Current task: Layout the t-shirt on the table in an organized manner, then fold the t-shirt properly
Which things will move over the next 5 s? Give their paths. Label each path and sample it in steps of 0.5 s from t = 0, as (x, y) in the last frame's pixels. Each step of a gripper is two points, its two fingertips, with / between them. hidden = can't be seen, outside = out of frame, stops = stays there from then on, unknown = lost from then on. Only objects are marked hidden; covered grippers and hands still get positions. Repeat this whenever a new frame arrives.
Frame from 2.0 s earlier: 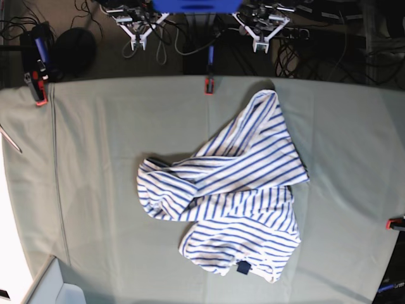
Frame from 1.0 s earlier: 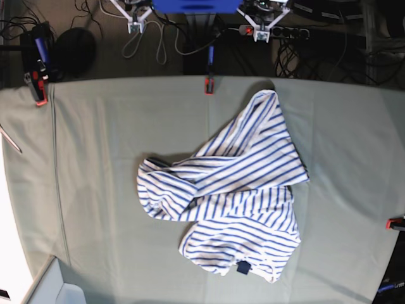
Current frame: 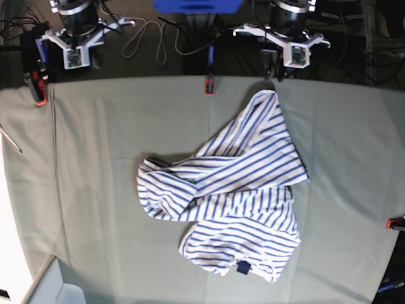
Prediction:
blue and white striped t-shirt: (235, 193) (235, 193) (235, 193) (235, 193) (244, 177) (260, 168) stops
robot's left gripper: (278, 77)/(267, 76) (282, 96)/(259, 94) (294, 108)/(274, 111) (280, 107)/(259, 109) (316, 96)/(315, 96) (381, 106)/(380, 107) (373, 94)/(372, 94) (369, 86)/(368, 87) (369, 90)/(368, 91) (363, 92)/(356, 98) (360, 96)/(337, 114)
robot's right gripper: (101, 63)/(99, 63) (114, 65)/(103, 67) (114, 65)/(102, 67) (114, 62)/(102, 64) (114, 61)/(102, 63) (140, 63)/(128, 66) (205, 91)/(188, 99) (212, 137)/(194, 146) (214, 114)/(197, 122) (214, 113)/(207, 116) (206, 112)/(205, 113)

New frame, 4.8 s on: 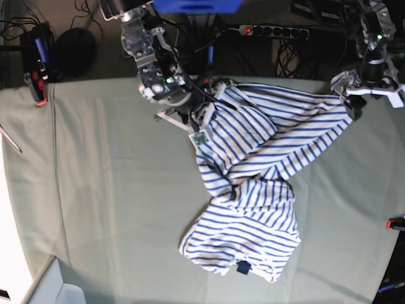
blue and white striped t-shirt: (262, 167) (262, 166) (262, 165) (262, 165) (266, 180) (270, 195) (280, 197) (290, 199) (295, 200) stops
robot's left gripper: (375, 96)/(355, 113) (315, 103)/(289, 117) (281, 119)/(254, 131) (254, 127)/(239, 132) (252, 129)/(251, 130) (330, 209)/(328, 210) outside outside outside (400, 130)/(390, 148) (376, 100)/(366, 118)
robot's right gripper: (212, 115)/(211, 116) (201, 118)/(198, 120) (197, 111)/(194, 113) (189, 108)/(186, 109) (189, 108)/(186, 109) (172, 130)/(169, 131) (167, 121)/(164, 122) (179, 112)/(176, 113) (181, 113)/(178, 114) (177, 123)/(173, 124) (183, 122)/(166, 129)

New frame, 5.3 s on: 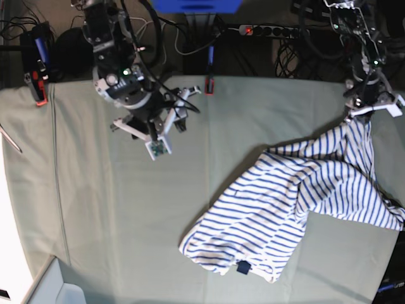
blue and white striped t-shirt: (294, 200) (300, 194) (307, 189) (315, 190) (317, 184) stops
robot's left gripper: (368, 115)/(363, 122) (399, 124)/(398, 125) outside outside outside outside outside outside outside outside outside
robot's right gripper: (183, 127)/(166, 134) (190, 166)/(173, 173) (218, 206)/(189, 215) (214, 198)/(187, 206) (220, 199)/(193, 208) (227, 191)/(200, 200) (225, 191)/(198, 199) (227, 192)/(212, 197) (219, 194)/(218, 195) (227, 191)/(226, 192) (229, 197)/(215, 202)

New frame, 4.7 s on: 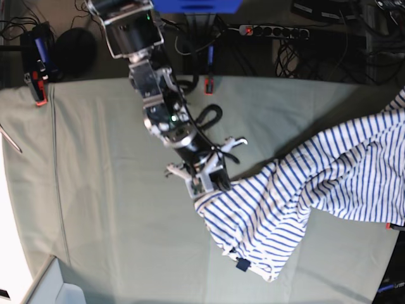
blue and white striped t-shirt: (316, 185) (316, 185) (316, 185) (316, 185) (316, 185) (312, 183) (305, 180) (304, 174) (302, 168) stops
robot's right gripper: (227, 187)/(226, 187) (231, 204)/(205, 213) (206, 209)/(178, 211) (222, 198)/(196, 202) (224, 188)/(220, 189) (222, 198)/(221, 198) (164, 183)/(162, 183) (120, 139)/(119, 139) (167, 189)/(146, 190) (183, 181)/(164, 183) (191, 164)/(188, 165)

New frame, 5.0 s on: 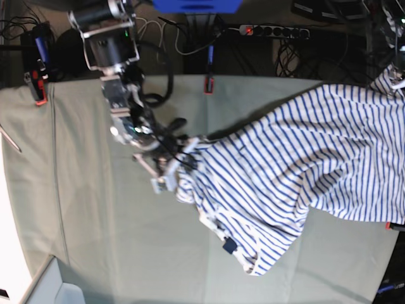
blue and white striped t-shirt: (304, 167) (274, 169) (255, 187) (269, 246) (240, 226) (211, 205) (206, 194) (209, 191) (211, 188) (212, 186) (213, 190)
robot's left gripper: outside outside outside outside outside outside (389, 198)/(389, 199) (403, 171)/(403, 171) outside outside outside
robot's right gripper: (191, 164)/(188, 165) (116, 160)/(113, 160) (90, 199)/(87, 199) outside outside (31, 220)/(28, 220) (51, 174)/(48, 174) (63, 147)/(60, 147) (69, 158)/(66, 159) (65, 160)/(62, 160) (57, 165)/(55, 165)

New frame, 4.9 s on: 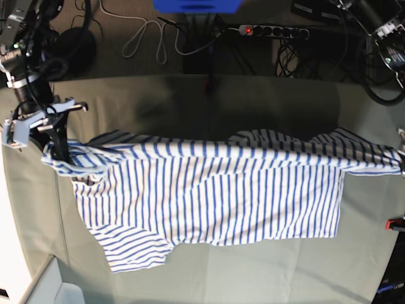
blue and white striped t-shirt: (212, 187) (216, 196) (220, 205) (221, 211) (221, 216) (215, 214) (200, 202) (196, 199) (196, 199) (197, 198) (199, 197)
robot's left gripper: outside outside outside outside outside outside (372, 301)/outside (358, 235)/(344, 253) (349, 156)/(334, 172) (334, 166)/(325, 178) (339, 170)/(338, 171)
robot's right gripper: (64, 162)/(62, 162) (24, 179)/(21, 178) outside outside (18, 284)/(16, 283) outside (85, 303)/(69, 297) (87, 229)/(69, 225) (91, 165)/(73, 163) (91, 170)/(77, 166) (83, 160)/(82, 160)

